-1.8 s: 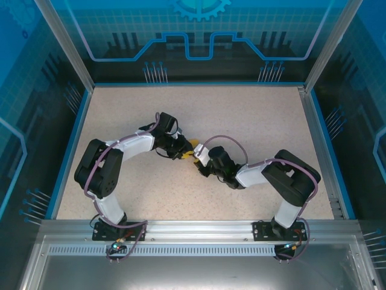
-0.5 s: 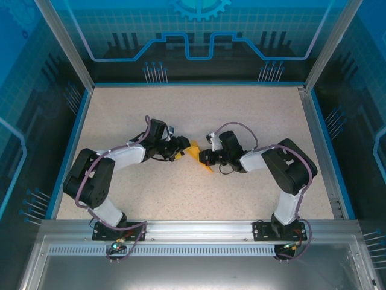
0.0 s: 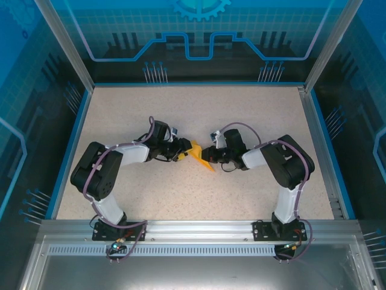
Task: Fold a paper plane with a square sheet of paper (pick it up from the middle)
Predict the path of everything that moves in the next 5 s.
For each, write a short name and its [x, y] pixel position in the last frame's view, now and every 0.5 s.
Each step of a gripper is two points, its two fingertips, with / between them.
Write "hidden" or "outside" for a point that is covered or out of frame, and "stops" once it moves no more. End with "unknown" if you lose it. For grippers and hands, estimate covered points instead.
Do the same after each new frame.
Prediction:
robot's left gripper: [187, 154]/[192, 149] [190, 153]/[195, 149] [193, 153]/[198, 149] [196, 152]/[200, 149] [196, 153]/[200, 150] [196, 153]/[200, 150] [196, 154]/[199, 151] [196, 154]/[200, 151] [197, 152]/[201, 149] [200, 154]/[205, 150] [202, 155]/[206, 152]
robot's right gripper: [200, 156]/[200, 156] [201, 157]/[201, 157] [202, 157]/[202, 157] [202, 156]/[202, 156] [202, 156]/[202, 156] [202, 156]/[202, 156] [201, 156]/[203, 157] [204, 160]/[206, 161] [207, 159]/[207, 159] stops

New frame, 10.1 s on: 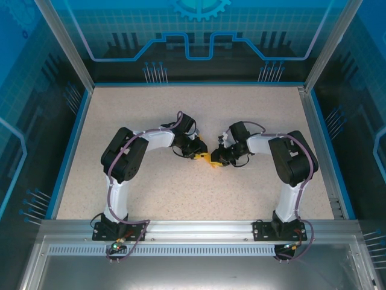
robot's right gripper: [210, 162]/[211, 163] [208, 162]/[209, 162] [208, 162]/[208, 162] [208, 161]/[208, 161] [210, 160]/[212, 161] [206, 160]/[207, 160] [208, 164]/[208, 164] [210, 164]/[210, 164] [210, 165]/[210, 165] [213, 170]/[213, 170] [209, 164]/[209, 164]

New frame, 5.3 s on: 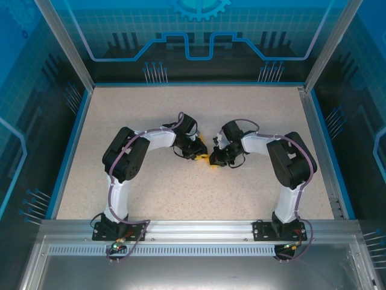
robot's left gripper: [203, 157]/[206, 156] [203, 158]/[206, 156] [203, 158]/[206, 156] [203, 157]/[206, 156] [203, 156]/[206, 154] [199, 144]/[202, 143] stops
robot's right gripper: [210, 165]/[210, 165] [214, 171]/[214, 171] [209, 161]/[209, 161] [210, 163]/[210, 163] [211, 163]/[211, 163] [211, 163]/[211, 163] [211, 163]/[211, 163] [211, 164]/[211, 164] [206, 156]/[206, 156] stops

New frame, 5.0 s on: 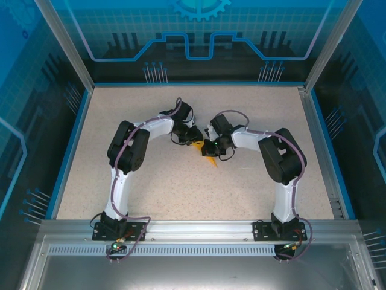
robot's right gripper: [203, 155]/[203, 155] [203, 157]/[203, 157] [207, 158]/[207, 158] [210, 159]/[210, 159] [214, 161]/[214, 161] [218, 161]/[218, 161] [211, 164]/[211, 164] [215, 165]/[215, 165] [214, 163]/[214, 163] [202, 151]/[202, 151] [203, 155]/[203, 155]

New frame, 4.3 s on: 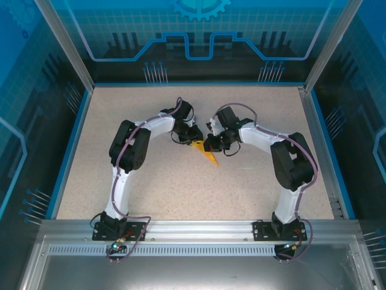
robot's left gripper: [198, 144]/[201, 142] [198, 144]/[201, 142] [199, 143]/[203, 142] [200, 145]/[204, 144] [194, 141]/[198, 140] [178, 132]/[183, 130] [173, 129]/[182, 125] [191, 149]/[204, 146] [202, 152]/[214, 150] [199, 154]/[210, 152] [200, 156]/[205, 155]
robot's right gripper: [204, 151]/[204, 151] [203, 154]/[203, 154] [204, 156]/[204, 156] [207, 159]/[207, 159] [207, 159]/[207, 159] [208, 159]/[208, 159] [207, 143]/[216, 145] [228, 147]/[238, 150] [221, 157]/[223, 158] [215, 160]/[217, 161] [213, 161]/[215, 161]

